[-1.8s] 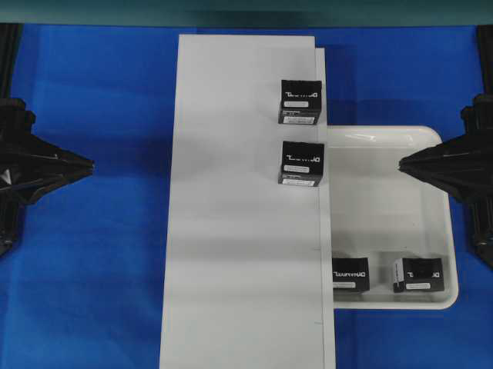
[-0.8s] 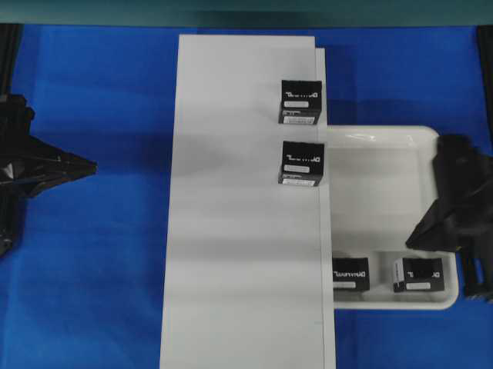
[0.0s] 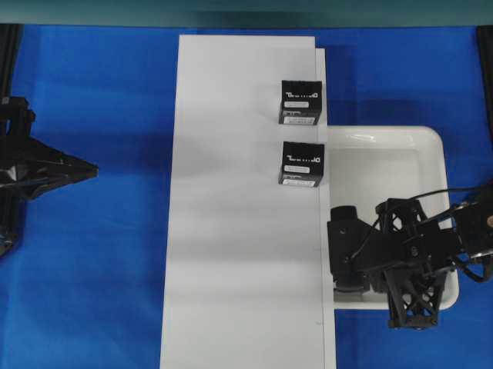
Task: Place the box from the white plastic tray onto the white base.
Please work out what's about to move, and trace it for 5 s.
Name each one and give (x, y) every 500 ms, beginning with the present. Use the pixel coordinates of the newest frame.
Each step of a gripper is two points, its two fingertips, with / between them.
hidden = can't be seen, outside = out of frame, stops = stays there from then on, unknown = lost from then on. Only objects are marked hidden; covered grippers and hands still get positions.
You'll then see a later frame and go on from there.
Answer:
black Dynamixel box: (347, 275) (347, 275) (347, 275) (347, 274) (362, 268) (369, 248) (345, 231) (318, 228) (307, 228) (301, 229) (301, 230)
robot's left gripper: (74, 157)/(74, 157) (74, 157)/(74, 157) (74, 157)/(74, 157) (74, 157)/(74, 157) (74, 157)/(74, 157) (73, 157)/(73, 157) (72, 161)/(72, 161) (71, 163)/(71, 163) stops
robot's right gripper: (370, 290)/(367, 270) (355, 310)/(350, 253) (345, 301)/(343, 247) (343, 299)/(342, 246) (353, 290)/(353, 259) (379, 266)/(380, 231) (348, 253)/(349, 216) (314, 248)/(314, 212) (301, 250)/(300, 216) (296, 252)/(296, 218) (295, 253)/(295, 220)

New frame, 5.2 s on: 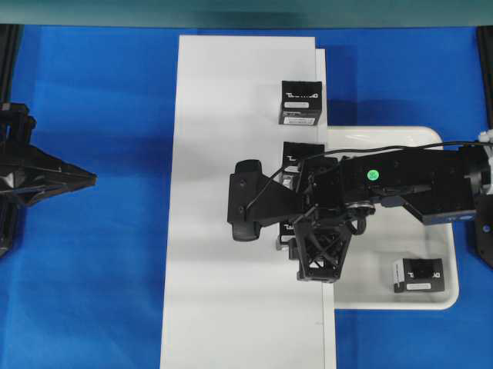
robot's left gripper: (71, 167)/(71, 167) (71, 167)/(71, 167) (71, 167)/(71, 167) (71, 166)/(71, 167) (75, 169)/(75, 169) (70, 165)/(70, 166) (62, 140)/(62, 140) (77, 145)/(77, 145) (76, 149)/(76, 149) (71, 158)/(71, 158) (67, 164)/(67, 164)
robot's right gripper: (296, 253)/(296, 220) (302, 253)/(301, 220) (302, 253)/(301, 220) (293, 265)/(292, 209) (292, 263)/(292, 206) (296, 244)/(294, 179) (360, 227)/(354, 155) (428, 206)/(420, 133) (461, 207)/(451, 135) (468, 208)/(458, 137) (465, 210)/(455, 141)

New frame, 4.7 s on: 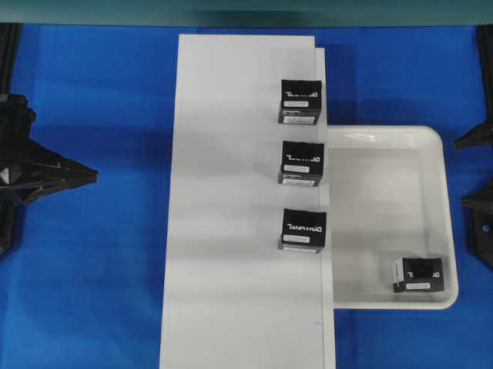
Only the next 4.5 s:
robot's left gripper: (70, 162)/(70, 162) (68, 165)/(68, 165) (67, 168)/(67, 168) (67, 167)/(67, 167) (58, 159)/(58, 159) (65, 162)/(65, 162) (70, 165)/(70, 165) (77, 170)/(77, 170) stops
robot's right gripper: (467, 209)/(456, 139) (465, 210)/(455, 141) (457, 211)/(448, 143) (454, 211)/(445, 144) (457, 212)/(448, 144) (458, 215)/(448, 148) (455, 216)/(446, 151) (455, 219)/(445, 154) (459, 224)/(447, 157) (456, 231)/(443, 165)

